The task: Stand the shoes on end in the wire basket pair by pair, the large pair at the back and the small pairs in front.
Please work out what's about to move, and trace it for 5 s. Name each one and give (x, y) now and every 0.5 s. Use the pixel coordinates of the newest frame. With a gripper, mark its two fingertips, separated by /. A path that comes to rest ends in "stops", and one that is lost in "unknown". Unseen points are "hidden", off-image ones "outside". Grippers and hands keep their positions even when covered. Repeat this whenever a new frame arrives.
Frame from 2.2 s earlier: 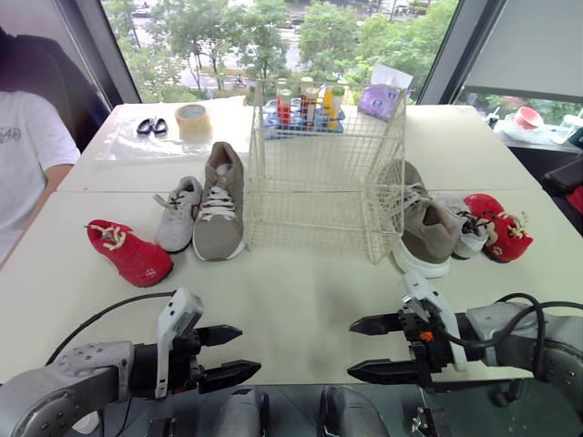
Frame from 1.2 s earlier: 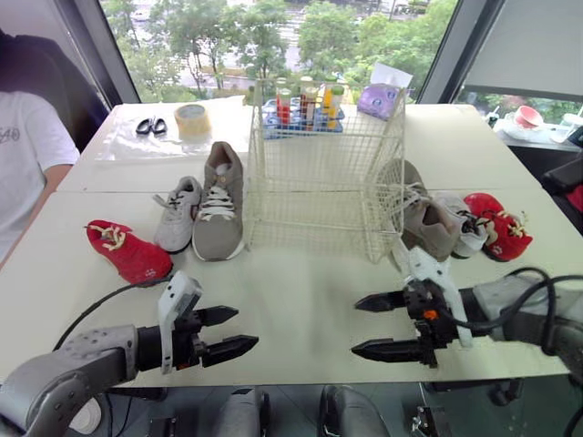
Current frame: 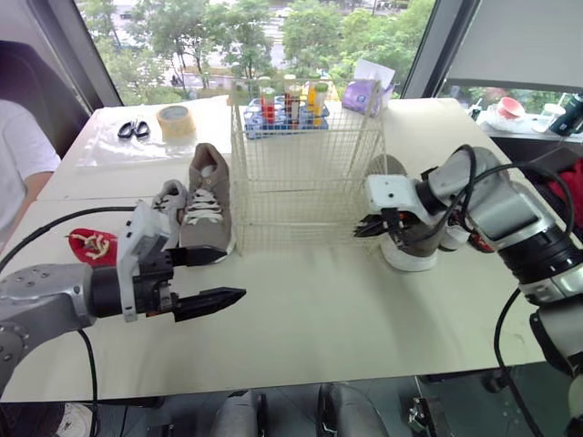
white wire basket: (308, 173) (303, 177) (298, 181) (306, 184) (302, 183) (297, 184) (293, 185) (292, 184) (290, 183) (288, 182) (293, 182)
large grey-brown sneaker: (401, 214) (401, 214) (401, 214) (406, 217) (403, 215) (398, 214) (394, 211) (425, 144) (463, 59) (421, 12) (301, 36)
large grey-brown sneaker: (208, 205) (206, 205) (204, 205) (211, 206) (207, 206) (202, 207) (198, 208) (196, 208) stops
small white shoe: (165, 218) (165, 218) (165, 218) (171, 218) (167, 218) (164, 219) (160, 221) (158, 221) stops
left gripper: (227, 253)/(246, 291) (231, 253)/(250, 291) (235, 252)/(253, 290) (259, 221)/(277, 258) (296, 266)/(313, 310) (300, 297)/(316, 346) (287, 292)/(304, 339) (274, 259)/(287, 293) (235, 169)/(244, 188) (155, 0)/(165, 5) (178, 0)/(183, 4)
right gripper: (360, 221)/(353, 234) (351, 229)/(349, 245) (343, 237)/(345, 257) (448, 46)/(425, 66) (477, 169)/(443, 176) (448, 219)/(414, 226) (420, 212)/(394, 217) (458, 153)/(435, 153) (501, 96)/(481, 91) outside (372, 1)/(361, 7)

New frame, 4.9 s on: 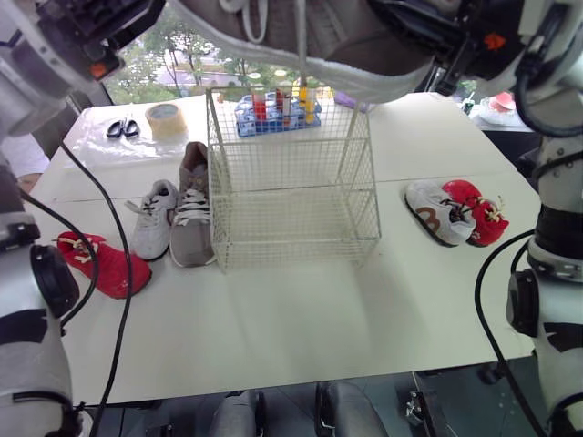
large grey-brown sneaker: (305, 32) (282, 53) (275, 37) (268, 21) (269, 16) (280, 29) (293, 35) (328, 25) (357, 25) (343, 73) (339, 85)
left gripper: (175, 0)/(180, 0) (189, 0)/(194, 18) (188, 3)/(194, 20) (187, 6)/(193, 22) (191, 16)/(196, 30) (200, 37)/(203, 47) (220, 61)/(218, 76) (221, 106)/(234, 124) (216, 155)/(244, 174) (208, 192)/(235, 207) (204, 184)/(231, 200)
right gripper: (378, 0)/(367, 0) (348, 7)/(335, 37) (354, 4)/(342, 25) (361, 2)/(349, 12) (363, 0)/(353, 3) (358, 0)/(350, 1) (363, 0)/(356, 4) (389, 0)/(379, 2) (405, 7)/(390, 13) (367, 38)/(348, 71) (359, 59)/(346, 97)

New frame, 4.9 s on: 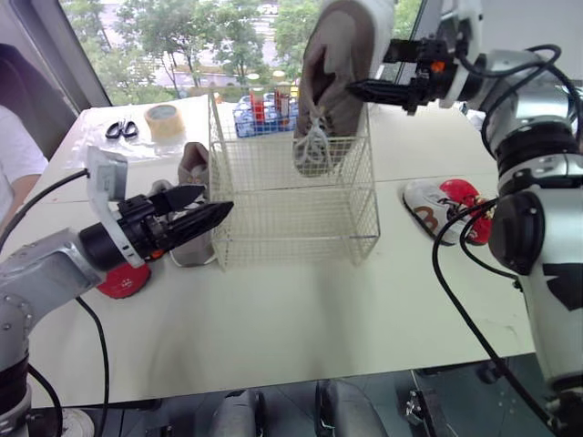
white wire basket: (293, 182) (295, 181) (298, 181) (300, 180) (301, 180) (304, 180) (308, 179) stops
large grey-brown sneaker: (340, 82) (336, 96) (332, 109) (328, 123) (329, 123) (331, 122) (334, 121) (333, 121) (333, 123) (334, 130) (340, 133)
large grey-brown sneaker: (193, 207) (195, 206) (197, 205) (199, 205) (199, 205) (206, 132) (215, 41) (261, 15) (276, 38) (265, 68) (260, 83)
small white shoe: (437, 213) (440, 214) (443, 215) (445, 217) (447, 217) stops
small white shoe: (155, 220) (157, 219) (159, 218) (160, 217) (161, 217) (164, 214) (166, 211) hidden (167, 211) stops
left gripper: (205, 188)/(234, 204) (200, 171)/(218, 185) (195, 155)/(203, 165) (189, 139)/(187, 146) (205, 160)/(202, 172) outside outside (228, 0)/(251, 0) (242, 0)/(264, 3) (218, 10)/(231, 23) (221, 45)/(232, 56)
right gripper: (360, 50)/(345, 87) (355, 92)/(349, 137) (351, 134)/(352, 186) (346, 177)/(355, 236) (349, 167)/(339, 222) (359, 154)/(343, 205) (371, 139)/(351, 187) (381, 127)/(358, 172) (384, 124)/(359, 168) (381, 119)/(358, 165) (378, 120)/(355, 165)

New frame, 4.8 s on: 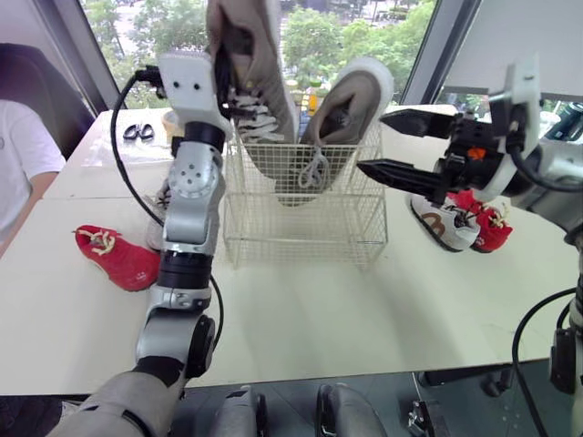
large grey-brown sneaker: (335, 132) (347, 134) (346, 132) (341, 130) (334, 133) (332, 133) (336, 132) (333, 132) stops
large grey-brown sneaker: (255, 82) (268, 84) (280, 77) (285, 80) (275, 98) (272, 103) (277, 101) (274, 102) stops
left gripper: (217, 41)/(225, 52) (228, 50)/(243, 61) (244, 41)/(261, 50) (260, 46)/(276, 55) (245, 72)/(266, 77) (221, 108)/(254, 115) (210, 167)/(245, 182) (260, 249)/(288, 280) (279, 272)/(304, 309) (275, 274)/(301, 311) (271, 273)/(298, 310)
right gripper: (379, 118)/(356, 164) (375, 123)/(353, 167) (377, 122)/(352, 161) (377, 127)/(348, 162) (376, 126)/(347, 161) (376, 128)/(348, 164) (408, 135)/(381, 161) (471, 201)/(435, 209) (481, 225)/(442, 229) (475, 225)/(442, 231) (465, 222)/(434, 228)

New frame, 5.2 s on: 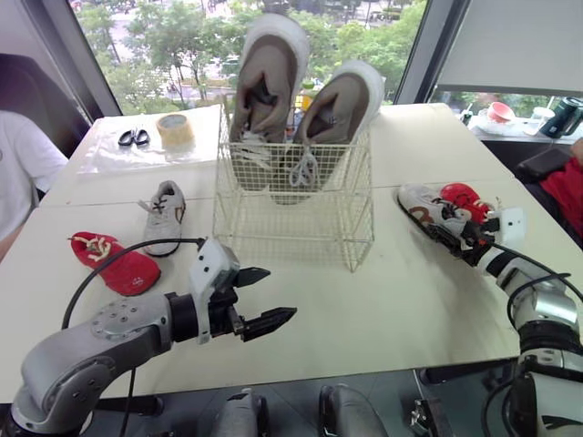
small white shoe: (435, 215) (486, 101) (503, 0) (323, 20) (287, 53) (268, 32) (232, 4) (255, 15) (256, 26) (280, 19) (336, 40)
left gripper: (271, 272)/(297, 310) (221, 169)/(236, 195) (175, 40)/(187, 71) (200, 0)/(216, 39) (224, 11)/(226, 47) (207, 6)/(212, 34) (165, 3)/(175, 9) (201, 10)/(208, 33) (209, 27)/(213, 52) (222, 95)/(233, 113) (236, 192)/(260, 202)
right gripper: (460, 221)/(428, 227) (513, 101)/(491, 111) (542, 0)/(524, 0) (387, 0)/(361, 30) (360, 41)/(326, 75) (369, 15)/(332, 81) (393, 0)/(383, 0) (340, 0)/(328, 0) (329, 0)/(318, 0) (365, 0)/(354, 0) (419, 19)/(406, 31)

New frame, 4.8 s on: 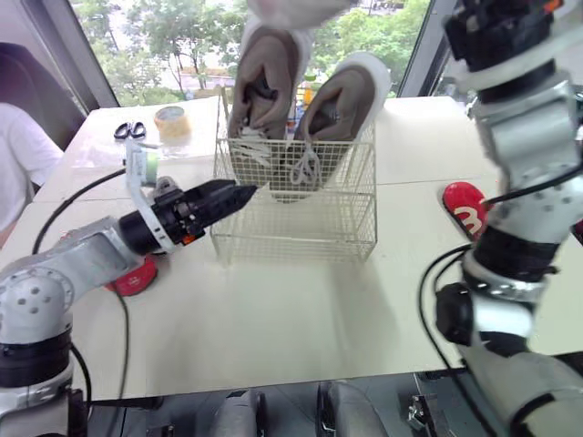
white wire basket: (294, 181) (290, 182) (291, 182) (292, 182) (299, 181) (298, 180) (298, 179) (303, 178) (303, 180) (307, 182) (312, 183)
large grey-brown sneaker: (332, 127) (325, 127) (327, 127) (328, 127) (336, 127) (337, 126) (337, 125) (343, 125) (339, 128) (343, 129) (348, 129)
large grey-brown sneaker: (268, 96) (261, 96) (263, 96) (265, 96) (273, 94) (273, 92) (273, 91) (280, 90) (280, 95) (286, 96) (294, 95)
small white shoe: (314, 0) (369, 100) (357, 139) (345, 178) (349, 178) (348, 176) (349, 176) (354, 177) (353, 178) (355, 178) (359, 180)
small white shoe: (163, 216) (158, 218) (159, 217) (160, 217) (165, 214) (163, 213) (158, 199) (111, 50) (232, 62) (240, 123) (262, 157)
left gripper: (235, 182)/(258, 188) (239, 206)/(262, 223) (235, 204)/(259, 220) (231, 202)/(255, 217) (162, 165)/(172, 173) (160, 174)/(164, 181) (165, 179)/(169, 187) (98, 23)/(109, 36) (199, 32)/(232, 32) (220, 105)/(244, 109) (246, 140)/(268, 144)
right gripper: (428, 0)/(414, 0) (405, 47)/(394, 77) (389, 76)/(379, 113) (373, 106)/(364, 149) (339, 188)/(348, 242) (327, 217)/(335, 274) (331, 212)/(331, 267) (346, 193)/(341, 240) (348, 194)/(343, 236) (348, 195)/(343, 235) (346, 193)/(339, 234)

